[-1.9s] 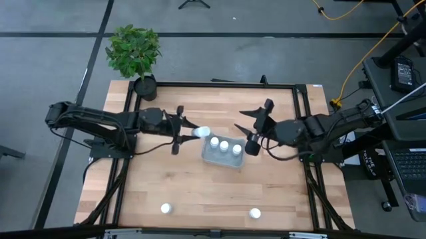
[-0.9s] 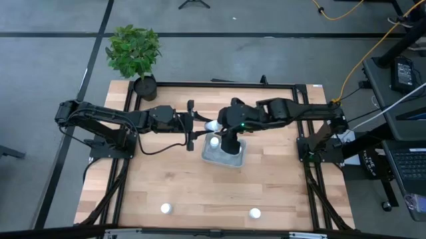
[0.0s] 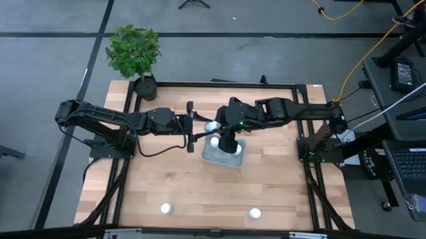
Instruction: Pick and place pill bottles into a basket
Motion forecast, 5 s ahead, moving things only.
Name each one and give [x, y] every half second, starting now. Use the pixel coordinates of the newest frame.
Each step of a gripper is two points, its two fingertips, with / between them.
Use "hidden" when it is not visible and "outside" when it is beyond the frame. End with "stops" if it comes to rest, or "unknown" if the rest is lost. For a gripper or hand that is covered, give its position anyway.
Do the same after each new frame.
white pill bottle: [212, 127] [222, 135] hidden hidden hidden hidden hidden hidden hidden [236, 161] [236, 161]
robot's left gripper: [214, 121]/[214, 131] [207, 113]/[209, 127] [201, 113]/[206, 127] [202, 120]/[206, 135] [202, 122]/[206, 137] stops
robot's right gripper: [213, 131]/[215, 124] [219, 135]/[221, 128] [233, 150]/[234, 142] [231, 160]/[232, 154] [233, 161]/[234, 154] [235, 162]/[237, 156] [235, 161]/[236, 155] [234, 165]/[236, 157] [233, 165]/[236, 154] [244, 171]/[247, 156] [261, 211]/[262, 195]

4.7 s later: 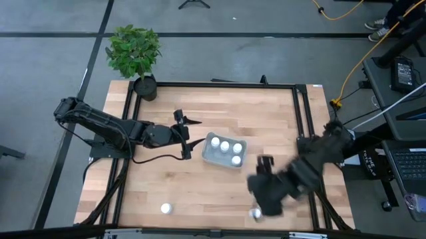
robot's left gripper: [202, 123]/[205, 138] [202, 123]/[205, 138] [203, 126]/[205, 141] [203, 127]/[205, 142] [203, 125]/[205, 140] [204, 124]/[205, 139] [204, 125]/[205, 140] [204, 126]/[205, 142] [203, 125]/[205, 140] [197, 115]/[203, 129] [188, 104]/[197, 116]
robot's right gripper: [256, 194]/[254, 178] [257, 212]/[262, 196] [252, 217]/[262, 201] [252, 215]/[262, 199] [252, 220]/[261, 205] [253, 222]/[261, 207] [252, 217]/[258, 205] [254, 218]/[257, 210] [262, 198]/[266, 191] [248, 156]/[250, 148] [229, 147]/[228, 139]

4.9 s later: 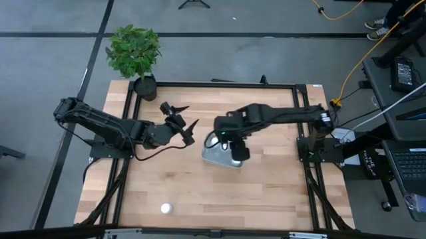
robot's left gripper: [190, 107]/[199, 119] [180, 96]/[191, 106] [183, 98]/[193, 109] [185, 100]/[194, 112] [185, 100]/[194, 113] [185, 101]/[194, 113] [185, 101]/[194, 113] [185, 100]/[194, 113] [185, 101]/[194, 113] [185, 100]/[194, 113] [180, 99]/[189, 112]
robot's right gripper: [231, 145]/[230, 137] [225, 151]/[223, 144] [222, 158]/[220, 150] [222, 160]/[219, 153] [218, 161]/[215, 154] [216, 161]/[213, 155] [215, 158]/[212, 151] [217, 159]/[215, 153] [218, 162]/[214, 150] [215, 159]/[210, 148] [220, 148]/[217, 135]

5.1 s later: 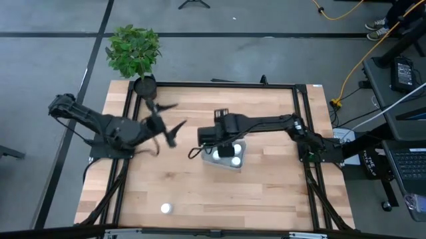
robot's left gripper: [180, 104]/[188, 119] [174, 156]/[172, 174] [160, 182]/[157, 197] [147, 196]/[139, 209] [161, 190]/[151, 202] [173, 193]/[164, 206] [173, 204]/[163, 216] [171, 204]/[162, 216] [170, 201]/[161, 213] [175, 202]/[166, 214] [173, 203]/[168, 212]
robot's right gripper: [222, 141]/[220, 128] [241, 98]/[249, 84] [255, 88]/[267, 74] [248, 92]/[259, 79] [244, 96]/[254, 82] [245, 97]/[254, 83] [247, 97]/[255, 82] [245, 100]/[254, 85] stops

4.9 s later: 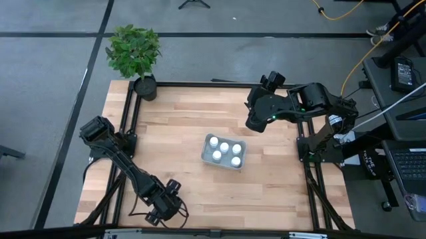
robot's left gripper: [174, 202]/[168, 213] [176, 200]/[172, 207] [190, 168]/[186, 175] [212, 140]/[208, 148] [219, 143]/[215, 150] [235, 147]/[231, 154] [237, 150]/[232, 157] [238, 150]/[234, 157] [237, 153]/[233, 159] [236, 155]/[231, 161] [233, 153]/[229, 159]
robot's right gripper: [245, 104]/[253, 88] [247, 103]/[253, 87] [274, 88]/[284, 72] [286, 90]/[295, 75] [282, 108]/[290, 96] [278, 109]/[286, 97] stops

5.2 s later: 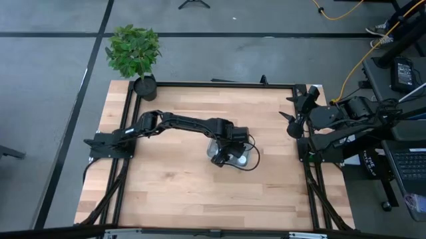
robot's left gripper: [233, 153]/[229, 159] [234, 152]/[228, 162] [237, 138]/[232, 150] [187, 77]/[190, 92] [143, 69]/[150, 82] [167, 112]/[164, 122] [175, 127]/[173, 137] [175, 129]/[174, 138] [168, 124]/[165, 134] stops
robot's right gripper: [279, 113]/[286, 100] [279, 113]/[286, 100] [279, 113]/[286, 100] [283, 106]/[288, 89] [281, 104]/[287, 90] [275, 100]/[281, 85] [272, 102]/[278, 87] [271, 103]/[277, 88] [258, 118]/[263, 106] [272, 127]/[272, 115] [267, 137]/[266, 129]

